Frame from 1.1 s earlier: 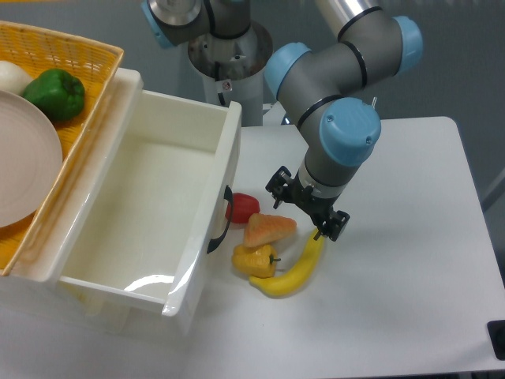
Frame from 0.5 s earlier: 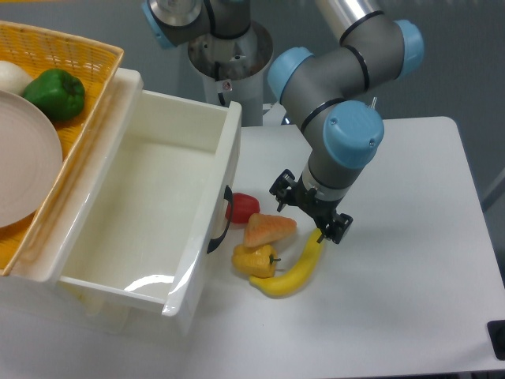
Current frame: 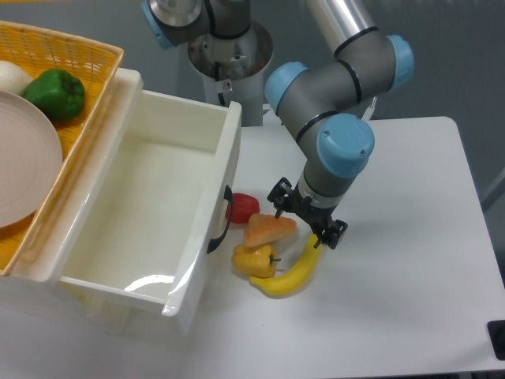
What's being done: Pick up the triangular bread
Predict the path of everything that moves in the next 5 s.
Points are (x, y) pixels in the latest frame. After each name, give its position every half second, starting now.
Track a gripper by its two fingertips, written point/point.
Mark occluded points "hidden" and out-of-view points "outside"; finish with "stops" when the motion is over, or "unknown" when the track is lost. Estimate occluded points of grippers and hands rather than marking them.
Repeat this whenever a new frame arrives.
triangular bread: (267, 230) (267, 230) (267, 230) (267, 230) (267, 230) (267, 230) (266, 232) (267, 239) (273, 240) (279, 226) (287, 206)
yellow bell pepper: (255, 260) (255, 260) (255, 260) (255, 260) (255, 260) (255, 260) (255, 261) (259, 268) stops
gripper: (315, 244)/(280, 216) (314, 245)/(279, 217) (304, 250)/(272, 220) (298, 248)/(268, 218) (293, 244)/(264, 213) (286, 244)/(258, 213) (278, 241)/(260, 221) (275, 241)/(269, 235) (285, 245)/(279, 239) (294, 239)/(288, 232) (310, 225)/(304, 218)

